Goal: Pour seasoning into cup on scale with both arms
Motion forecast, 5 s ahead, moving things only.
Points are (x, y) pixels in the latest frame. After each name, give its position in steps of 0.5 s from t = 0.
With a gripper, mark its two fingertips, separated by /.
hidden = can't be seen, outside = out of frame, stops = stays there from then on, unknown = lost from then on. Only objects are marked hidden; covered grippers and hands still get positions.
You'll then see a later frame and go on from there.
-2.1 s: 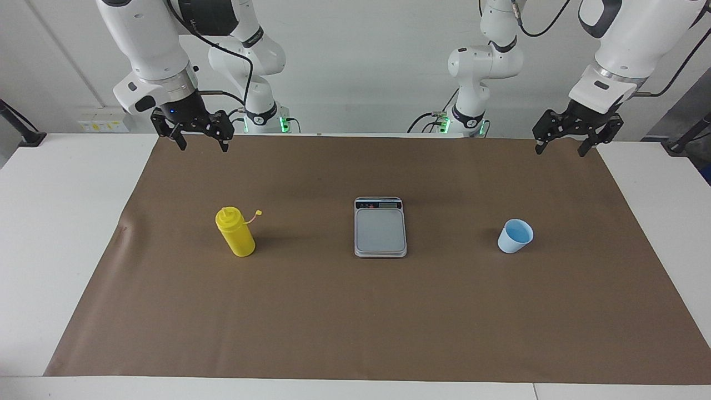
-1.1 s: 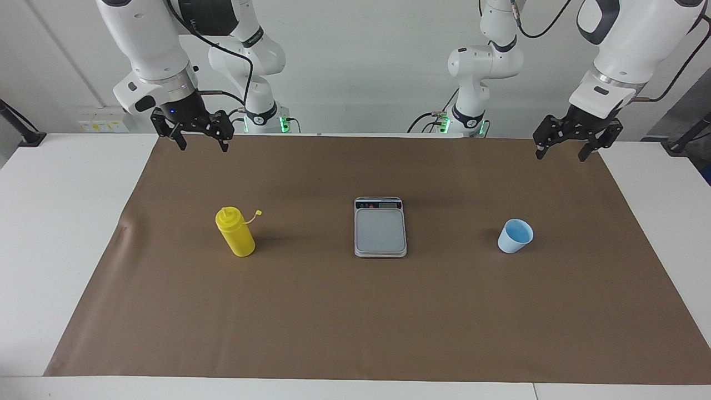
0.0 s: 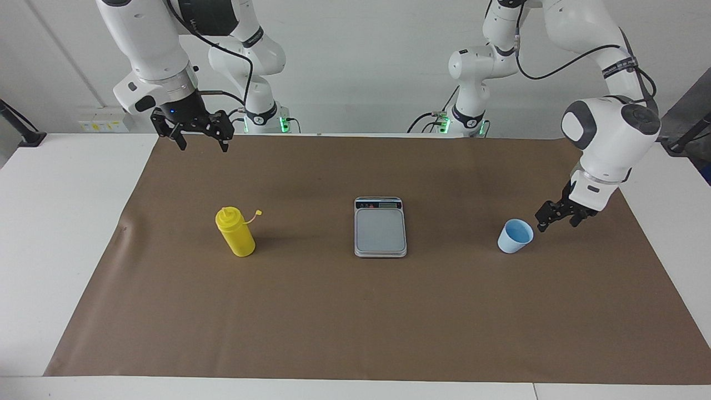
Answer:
blue plastic cup: (514, 237) (514, 237) (515, 237) (519, 237) (518, 233) (457, 226) (398, 217) (388, 223) stops
robot's left gripper: (544, 229)/(574, 224) (528, 235)/(555, 228) (518, 238)/(541, 232) (529, 238)/(530, 237) (535, 233)/(536, 233) (470, 226)/(471, 225) (408, 216)/(409, 216) (398, 224)/(399, 224) (392, 224)/(393, 224) (393, 225)/(394, 225) (386, 227)/(403, 222)

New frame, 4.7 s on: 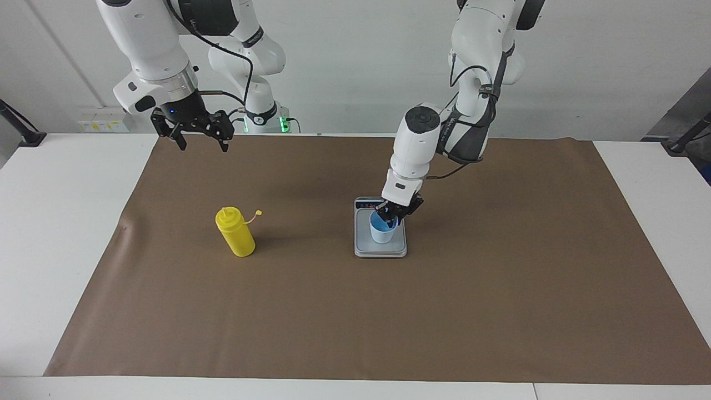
robot's left gripper: (391, 226)/(397, 225) (396, 228)/(423, 220) (454, 219)/(486, 214) (500, 206)/(536, 205) (525, 189)/(563, 189) (539, 164)/(580, 166) (537, 163)/(577, 165) (542, 155)/(582, 157) stops
robot's right gripper: (185, 147)/(224, 149) (185, 147)/(224, 149) (185, 147)/(224, 149) (185, 147)/(224, 149) (175, 145)/(211, 150) (185, 167)/(196, 184) (190, 215)/(181, 242) (188, 224)/(177, 252) (203, 228)/(190, 256) (211, 226)/(197, 254) (224, 226)/(210, 254)

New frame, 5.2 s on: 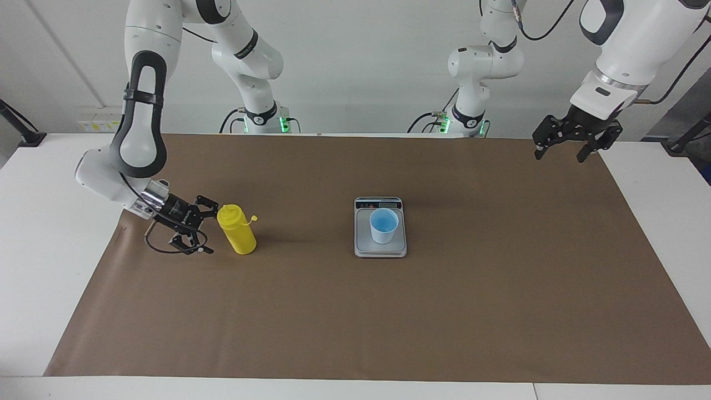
robot's right gripper: (227, 224)/(213, 252) (233, 218)/(222, 246) (232, 215)/(222, 242) (233, 213)/(224, 240) (237, 210)/(229, 237) (240, 213)/(231, 240) (243, 217)/(233, 244) (247, 217)/(237, 244) (249, 223)/(242, 241) stops

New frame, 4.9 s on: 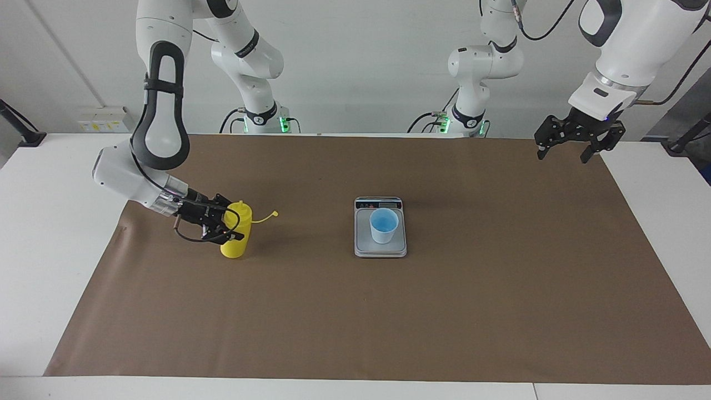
yellow squeeze bottle: (235, 230) (237, 231) (240, 236) (240, 240) (268, 237) (308, 238) (326, 240) stops
robot's right gripper: (246, 225)/(243, 239) (245, 226)/(246, 239) (248, 231)/(247, 245) (249, 238)/(246, 252) (275, 235)/(274, 249) (315, 233)/(319, 247) (329, 238)/(336, 251) stops

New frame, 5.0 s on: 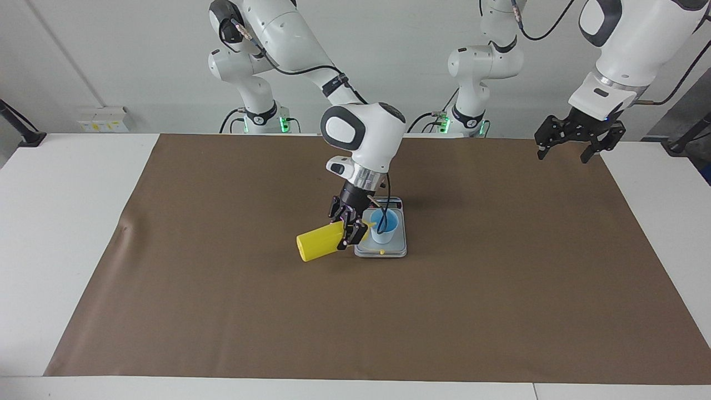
yellow squeeze bottle: (330, 238) (330, 238) (315, 237) (298, 226) (277, 221) (248, 220) (221, 213) (210, 215) (209, 226) (208, 231) (209, 235)
robot's right gripper: (332, 239)/(340, 250) (332, 239)/(340, 251) (318, 238)/(323, 250) (308, 222)/(309, 236) (289, 218)/(284, 234) (264, 217)/(258, 233) (231, 207)/(224, 222) (223, 209)/(215, 224) (221, 222)/(213, 236) (220, 226)/(212, 241) (222, 231)/(213, 245)

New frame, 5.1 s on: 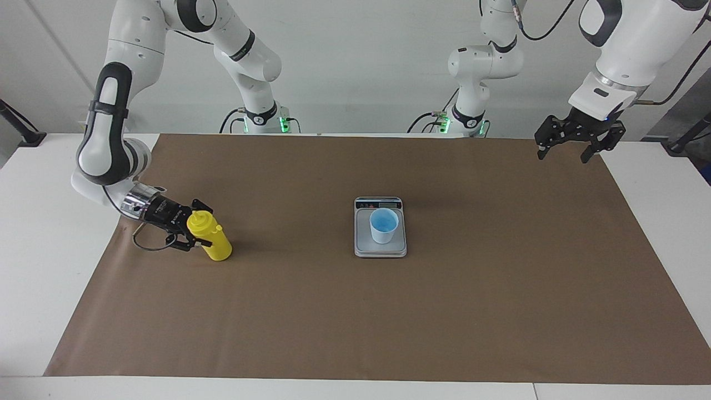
robot's right gripper: (222, 231)/(213, 246) (225, 230)/(213, 249) (218, 222)/(202, 249) (200, 211)/(184, 238) (199, 199)/(193, 223) (214, 196)/(226, 216) (205, 190)/(229, 205) (207, 179)/(240, 188) (220, 161)/(255, 168) (212, 156)/(249, 161) (207, 147)/(246, 151)

